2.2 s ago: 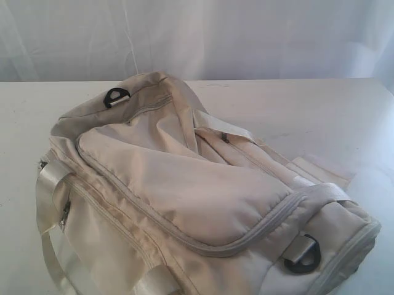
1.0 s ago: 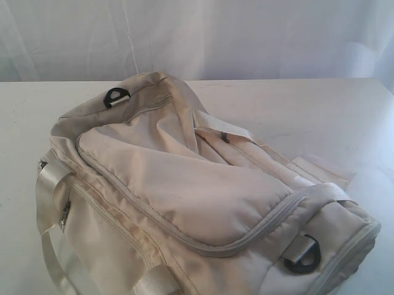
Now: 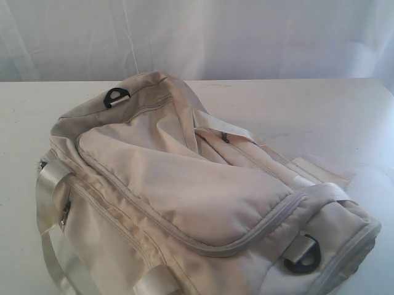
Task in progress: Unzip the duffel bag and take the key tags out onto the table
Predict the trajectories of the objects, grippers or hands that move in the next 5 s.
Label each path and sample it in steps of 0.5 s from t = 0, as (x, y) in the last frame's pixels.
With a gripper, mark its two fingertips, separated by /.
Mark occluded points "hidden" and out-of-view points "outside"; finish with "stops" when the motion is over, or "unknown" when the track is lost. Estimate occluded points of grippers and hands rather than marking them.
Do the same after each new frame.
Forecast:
beige duffel bag: (190, 198) (190, 198) (190, 198) (190, 198) (190, 198) (191, 198) (190, 199) (189, 198) (188, 196) (180, 198) (171, 200)
robot's left gripper: outside outside outside (63, 60)/(65, 60) (105, 98)/(125, 102) (109, 102)/(116, 103) (109, 103)/(115, 104) (92, 89)/(97, 91) (78, 90)/(84, 92) (11, 75)/(20, 77) outside/(8, 153)
robot's right gripper: outside outside outside (369, 205)/(382, 206) (333, 225)/(386, 238) (314, 234)/(358, 252) (364, 223)/outside (342, 234)/(389, 251) (362, 199)/(366, 201) (321, 103)/(325, 104) (314, 105)/(318, 105)

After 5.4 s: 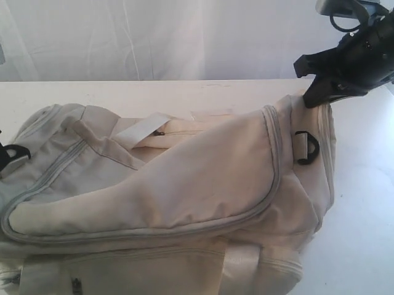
beige duffel bag: (163, 202) (163, 202) (163, 202) (163, 202) (163, 202) (162, 202) (160, 198) (158, 192) stops
robot's left gripper: outside/(4, 166) outside/(7, 163) (55, 44)/(77, 50) (117, 122)/(126, 140) (119, 123)/(130, 140) (112, 137)/(122, 154) (118, 118)/(119, 120) (103, 72)/(105, 74) (104, 71)/(106, 73) (105, 71)/(106, 73) (106, 74)/(108, 76)
robot's right gripper: (305, 103)/(309, 103) (293, 106)/(316, 107) (287, 62)/(319, 68) (283, 61)/(315, 68) (283, 59)/(315, 66) (283, 59)/(315, 66) (283, 65)/(315, 72) (276, 62)/(306, 68) (240, 102)/(264, 112) (242, 118)/(244, 119) (272, 99)/(275, 99)

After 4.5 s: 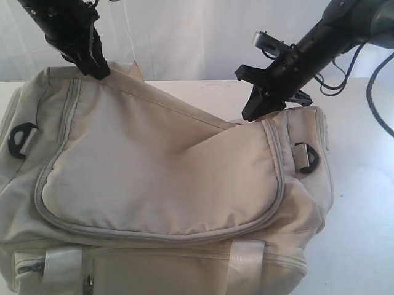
beige duffel bag: (158, 190) (158, 190) (159, 192) (159, 192) (159, 192) (159, 190) (160, 187) (161, 181) stops
robot's left gripper: (105, 71)/(106, 73) (106, 74)/(108, 76) (107, 75)/(109, 77) (107, 75)/(109, 77) (108, 75)/(109, 77) (108, 75)/(110, 77) (107, 74)/(109, 76) (98, 48)/(100, 50) (100, 53)/(102, 55) (100, 53)/(102, 55) (102, 57)/(103, 59)
robot's right gripper: (242, 118)/(244, 119) (272, 99)/(275, 99) (253, 165)/(268, 161) (257, 130)/(272, 127) (224, 126)/(252, 127) (230, 139)/(235, 139) (246, 73)/(246, 73) (267, 6)/(267, 6) (238, 44)/(273, 38) (245, 68)/(268, 55) (258, 94)/(272, 79)

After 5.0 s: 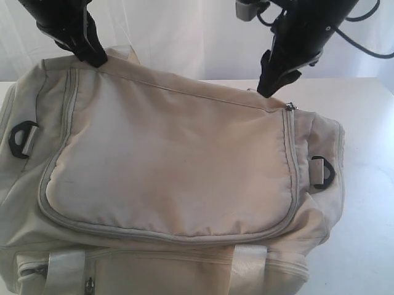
beige duffel bag: (161, 181) (161, 181) (161, 181) (162, 175) (165, 169) (168, 178) (168, 187) stops
robot's left gripper: (102, 57)/(103, 59) (102, 58)/(103, 60) (102, 58)/(103, 60) (100, 56)/(102, 58) (80, 49)/(82, 51) (83, 61)/(93, 70) (119, 49)/(143, 60) (176, 68)/(197, 72) (180, 68)/(201, 72) (177, 69)/(198, 74) (177, 69)/(198, 74)
robot's right gripper: (258, 94)/(272, 79) (255, 113)/(268, 93) (254, 117)/(259, 111) (268, 74)/(270, 72) (253, 58)/(255, 57) (248, 74)/(254, 69) (274, 35)/(295, 22) (327, 80)/(331, 80) (279, 113)/(279, 113) (262, 97)/(262, 97) (278, 98)/(279, 98)

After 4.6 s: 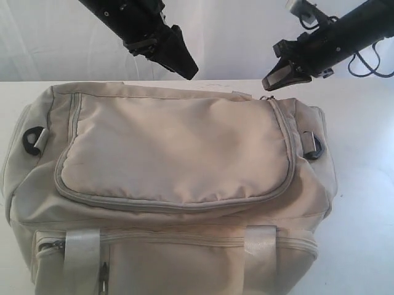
robot's left gripper: (177, 69)/(198, 74) (177, 69)/(198, 74) (177, 69)/(198, 74) (177, 69)/(198, 74) (177, 69)/(198, 74) (190, 69)/(211, 70) (218, 111)/(240, 108) (231, 116)/(252, 112) (245, 101)/(246, 101) (223, 113)/(249, 107) (247, 116)/(249, 116)
robot's right gripper: (263, 88)/(263, 88) (275, 108)/(275, 108) (242, 108)/(242, 108) (251, 93)/(258, 92) (250, 123)/(252, 122) (261, 83)/(262, 83) (296, 54)/(296, 54) (296, 54)/(296, 54) (296, 54)/(296, 54) (296, 77)/(296, 77) (296, 79)/(296, 79)

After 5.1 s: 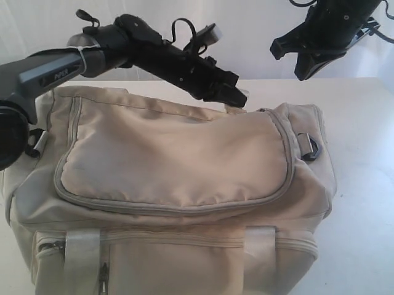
robot's left gripper: (246, 105)/(248, 105) (247, 71)/(248, 71) (246, 73)/(247, 73) (242, 64)/(243, 64) (243, 58)/(244, 58) stops
robot's right gripper: (296, 79)/(296, 79) (279, 76)/(279, 76) (290, 83)/(290, 83) (254, 81)/(254, 81) (267, 95)/(267, 95) (257, 76)/(257, 76) (283, 83)/(283, 83) (260, 58)/(273, 62) (242, 76)/(269, 90) (244, 80)/(257, 87) (246, 63)/(260, 70)

